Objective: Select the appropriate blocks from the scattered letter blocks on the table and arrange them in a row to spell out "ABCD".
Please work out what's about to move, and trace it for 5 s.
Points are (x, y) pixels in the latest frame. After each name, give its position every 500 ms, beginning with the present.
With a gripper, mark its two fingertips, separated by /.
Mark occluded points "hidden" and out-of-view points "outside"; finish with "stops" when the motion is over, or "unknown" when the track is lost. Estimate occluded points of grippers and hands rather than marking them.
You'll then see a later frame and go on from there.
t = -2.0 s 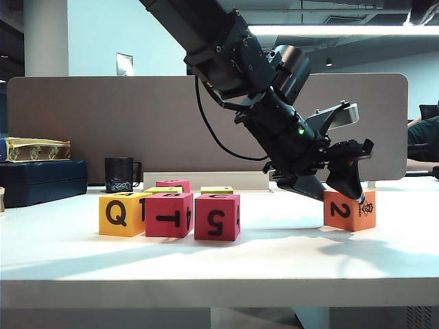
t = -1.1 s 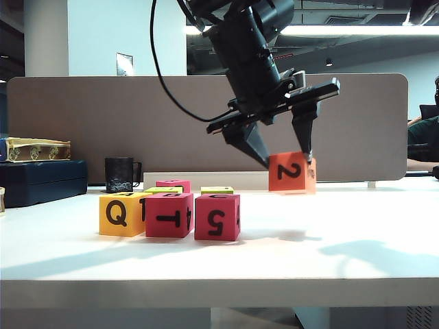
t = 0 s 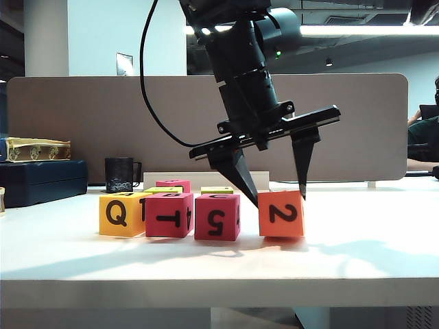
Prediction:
orange D block marked 2: (281, 214) (283, 221) (283, 221) (283, 221) (283, 221) (283, 221) (283, 221) (262, 220) (249, 218) (240, 215) (234, 213)
pink C block marked 5: (217, 217) (217, 217) (217, 217) (217, 217) (217, 217) (217, 217) (217, 217) (217, 217) (208, 216) (200, 214) (194, 213)
pink B block marked T: (169, 215) (169, 215) (169, 215) (169, 215) (169, 215) (169, 215) (169, 215) (169, 215) (168, 214) (162, 214) (157, 213)
robot's left gripper: (263, 208)/(304, 199) (248, 209)/(314, 196) (240, 131)/(294, 117) (193, 57)/(221, 48) (189, 10)/(190, 10) outside outside outside stops
robot's right gripper: (416, 25)/(416, 25) (417, 25)/(417, 25) (418, 25)/(418, 25) (397, 68)/(397, 68) (363, 121)/(363, 121) (337, 192)/(337, 192) (313, 211)/(313, 211) (293, 218)/(293, 218) (273, 219)/(273, 219) (263, 220)/(263, 220) (256, 212)/(256, 212)

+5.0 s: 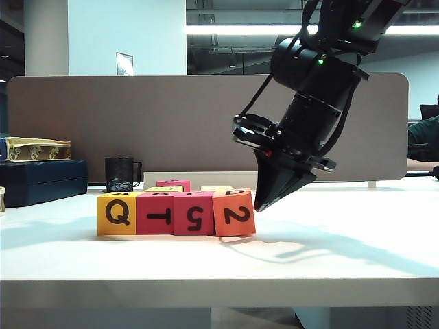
robot's right gripper: (256, 213)/(256, 213) (266, 216)/(266, 216) (275, 212)/(275, 212) (244, 204)/(244, 204) (238, 198)/(238, 198) (236, 195)/(236, 195) (233, 197)/(233, 197) (237, 188)/(237, 188) (242, 196)/(242, 196) (238, 211)/(238, 211) (238, 221)/(238, 221)

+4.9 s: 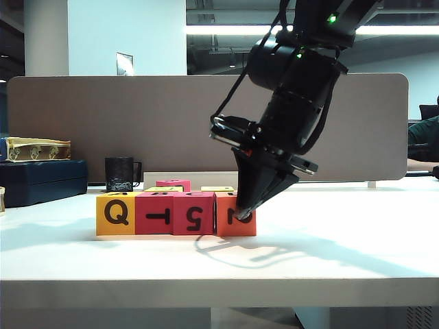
robot's left gripper: outside outside outside outside outside outside outside outside outside (135, 24)/(135, 24) (136, 25)/(137, 25)
robot's right gripper: (238, 219)/(238, 219) (235, 217)/(235, 217) (222, 217)/(222, 217) (251, 194)/(251, 194) (264, 197)/(264, 197) (254, 202)/(254, 202) (252, 200)/(252, 200) (263, 200)/(263, 200) (263, 116)/(263, 116) (266, 14)/(266, 14) (269, 2)/(269, 2)

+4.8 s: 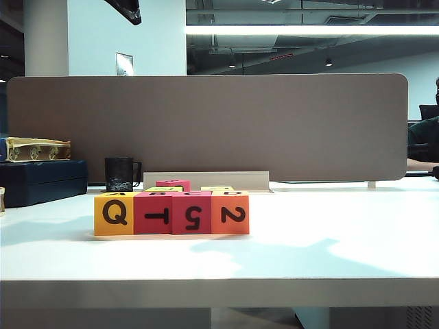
robot's left gripper: (138, 24)/(138, 24) (137, 25)/(137, 25) (136, 25)/(137, 25) outside outside outside outside outside stops
robot's right gripper: (267, 1)/(267, 1) (269, 2)/(269, 2) (269, 3)/(269, 3) (269, 3)/(269, 3) (269, 3)/(269, 3) (269, 3)/(269, 3) (269, 3)/(269, 3) (269, 3)/(269, 3) (269, 3)/(269, 3) (288, 22)/(288, 22) (429, 73)/(429, 73)

